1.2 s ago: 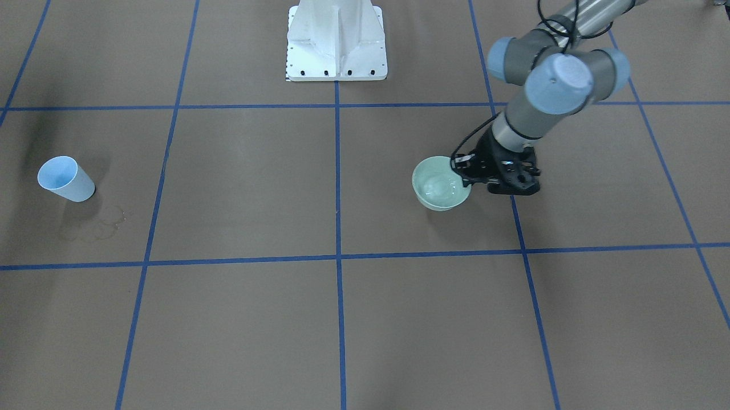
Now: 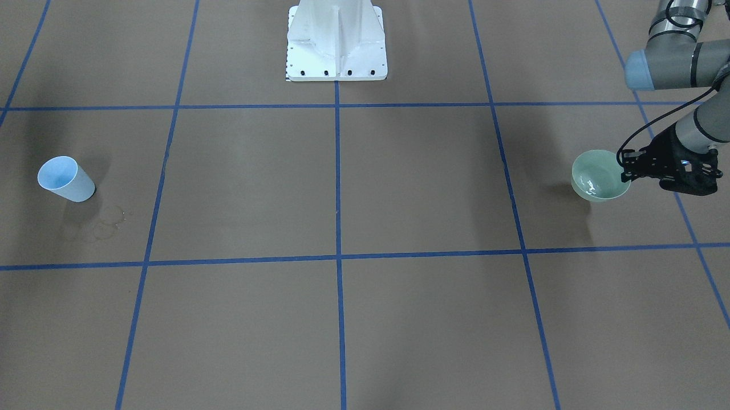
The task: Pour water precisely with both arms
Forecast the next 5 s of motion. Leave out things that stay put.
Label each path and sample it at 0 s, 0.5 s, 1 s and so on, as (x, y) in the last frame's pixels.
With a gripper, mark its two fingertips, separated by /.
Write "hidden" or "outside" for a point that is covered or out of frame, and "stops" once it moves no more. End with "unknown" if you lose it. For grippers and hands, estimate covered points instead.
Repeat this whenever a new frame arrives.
robot's left gripper: (627, 177)/(626, 177) (630, 177)/(629, 177) (653, 178)/(630, 174) (715, 173)/(674, 164) outside/(728, 156) outside outside outside outside outside outside

